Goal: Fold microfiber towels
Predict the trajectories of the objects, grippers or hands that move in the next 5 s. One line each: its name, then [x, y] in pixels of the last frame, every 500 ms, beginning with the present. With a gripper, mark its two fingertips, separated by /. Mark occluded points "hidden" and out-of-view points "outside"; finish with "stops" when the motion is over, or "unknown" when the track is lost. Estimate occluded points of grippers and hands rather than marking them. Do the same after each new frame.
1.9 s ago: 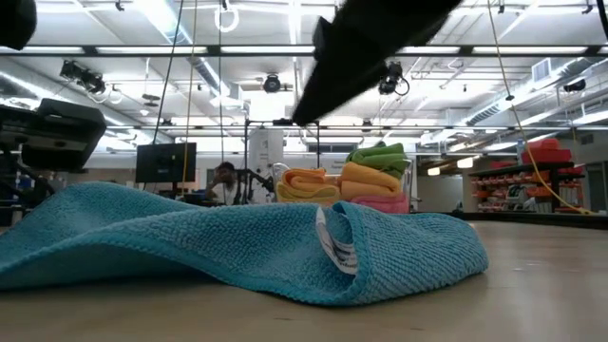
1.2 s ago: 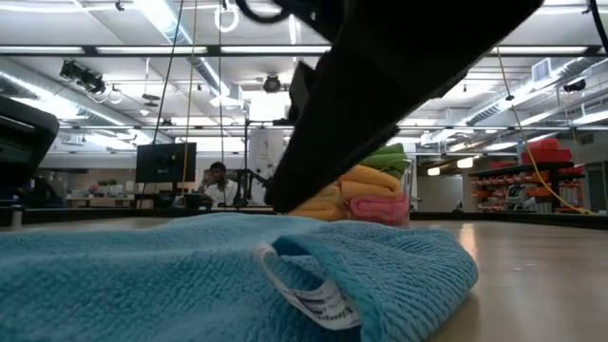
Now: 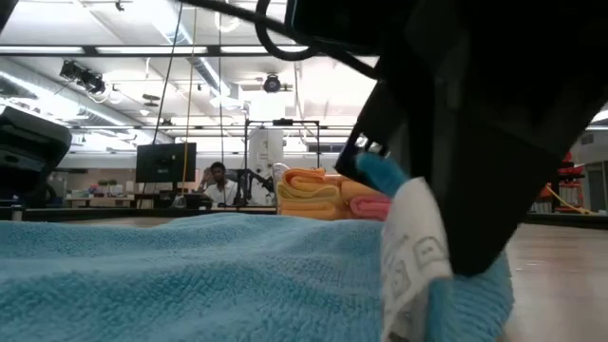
blue microfiber towel: [237, 280] [261, 176] [238, 150] [214, 123] [238, 121] [258, 116] [257, 116] [266, 123] [266, 103] [260, 104] [234, 136]
robot's right gripper: [448, 252]/[423, 265] [423, 74]/[421, 76] outside outside outside outside outside outside outside [358, 10]/[357, 11] [429, 52]/[429, 52]

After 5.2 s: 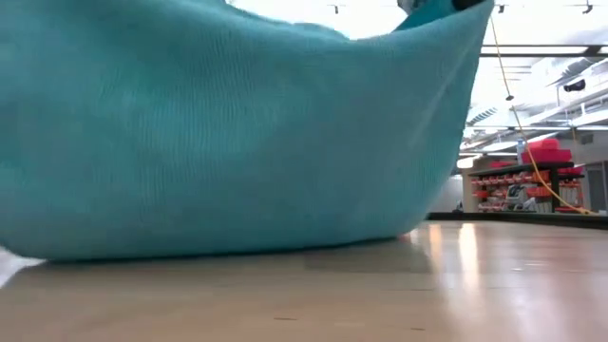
blue microfiber towel: [223, 135] [252, 166] [244, 216] [250, 223] [264, 217] [261, 217] [258, 219] [248, 222] [242, 224] [250, 225] [290, 227]
robot's left gripper: outside outside [25, 131]/[19, 128] [106, 177]/[102, 176] [136, 188]/[133, 188] [165, 171]/[164, 171] [148, 186]/[148, 186] [147, 190]/[144, 189] [165, 161]/[151, 158] [141, 185]/[113, 182] [133, 186]/[108, 184]
robot's right gripper: [454, 17]/[453, 18] [535, 108]/[533, 108] [403, 139]/[403, 139] [372, 167]/[372, 167] [358, 173]/[358, 172] [346, 171]/[346, 171] [342, 174]/[341, 174] [362, 196]/[360, 193] [355, 176]/[351, 174] [318, 156]/[313, 160] [428, 245]/[414, 240]

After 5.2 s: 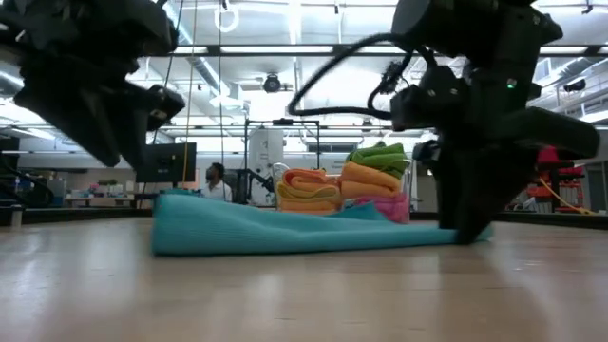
blue microfiber towel: [306, 228] [327, 228] [348, 229] [357, 229] [363, 229] [375, 227] [379, 226] [381, 226] [385, 225] stops
robot's left gripper: [144, 171]/[119, 168] [153, 181]/[129, 179] [155, 243]/[125, 247] [203, 241]/[182, 245] [236, 233]/[220, 239] [256, 213]/[248, 222] [270, 197]/[266, 206] [278, 193]/[272, 205] [278, 216]/[275, 229] [277, 213]/[275, 222] [273, 205]/[269, 211]
robot's right gripper: [470, 251]/[451, 244] [475, 199]/[457, 197] [368, 172]/[363, 173] [347, 161]/[346, 162] [345, 176]/[345, 176] [342, 174]/[342, 174] [336, 187]/[337, 190] [374, 229]/[374, 230] [379, 234]/[379, 234] stops

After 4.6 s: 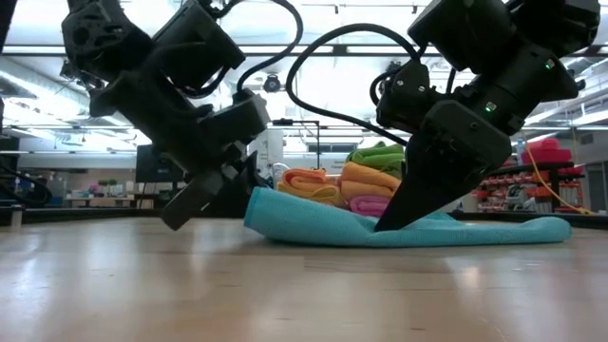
blue microfiber towel: [389, 224] [389, 225] [398, 228] [404, 230] [404, 229] [404, 229] [404, 230] [406, 232] [414, 242] stops
robot's left gripper: [277, 214]/[275, 221] [272, 199]/[267, 209] [270, 209]/[262, 227] [265, 216]/[262, 231] [263, 226]/[262, 229] [264, 207]/[261, 213] [262, 205]/[248, 225] [257, 187]/[247, 205] [274, 199]/[270, 207] [278, 204]/[274, 208] [238, 234]/[234, 236]
robot's right gripper: [379, 234]/[379, 234] [382, 236]/[381, 236] [397, 240]/[393, 242] [397, 240]/[393, 242] [396, 240]/[392, 241] [396, 240]/[392, 241] [396, 240]/[392, 241] [398, 240]/[394, 242] [447, 243]/[430, 247] [505, 225]/[490, 223] [506, 244]/[493, 239]

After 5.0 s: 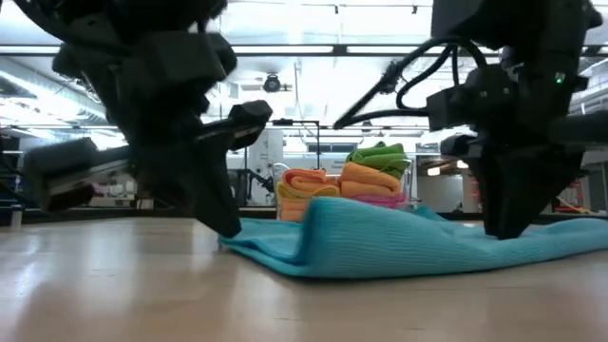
blue microfiber towel: [411, 245] [408, 240] [404, 235] [404, 235] [406, 235] [404, 237] [394, 223] [382, 209] [377, 207] [376, 207] [370, 209]
robot's left gripper: [238, 234]/[234, 236] [247, 211]/[245, 213] [263, 200]/[240, 220] [295, 219]/[271, 249] [284, 244]/[276, 252] [268, 247]/[266, 248] [281, 182]/[278, 183] [291, 155]/[289, 155] [295, 150]/[294, 150] [293, 151]/[292, 151] [283, 160]/[282, 160]
robot's right gripper: [506, 244]/[493, 239] [431, 224]/[425, 220] [433, 192]/[428, 190] [393, 159]/[389, 160] [383, 99]/[378, 111] [370, 145]/[365, 155] [368, 165]/[368, 167] [349, 171]/[353, 170] [376, 202]/[377, 196] [400, 225]/[399, 224] [453, 197]/[438, 196]

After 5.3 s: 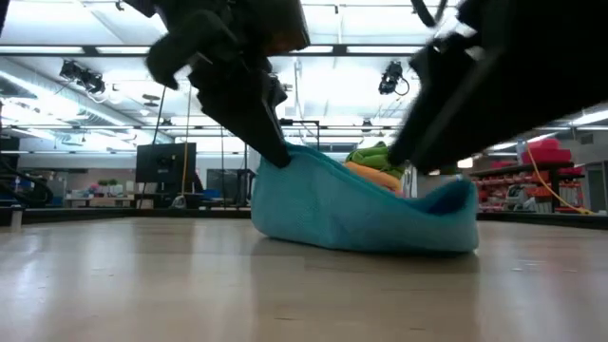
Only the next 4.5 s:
blue microfiber towel: [357, 209] [351, 203] [350, 203] [348, 207] [347, 208] [347, 207] [347, 207] [346, 207] [350, 193] [359, 179]
robot's left gripper: [289, 165]/[287, 165] [291, 150]/[290, 149] [287, 150]/[287, 150] [287, 150]/[287, 150] [285, 151]/[285, 151] [289, 154]/[289, 154] [292, 154]/[292, 154] [292, 155]/[292, 155] [267, 154]/[264, 152] [242, 141]/[237, 138]
robot's right gripper: [428, 174]/[397, 167] [385, 159]/[369, 149] [319, 206]/[331, 171] [375, 213]/[384, 178] [360, 218]/[367, 187] [379, 224]/[366, 182] [350, 212]/[349, 177] [351, 238]/[351, 225] [389, 186]/[386, 182] [418, 125]/[412, 126]

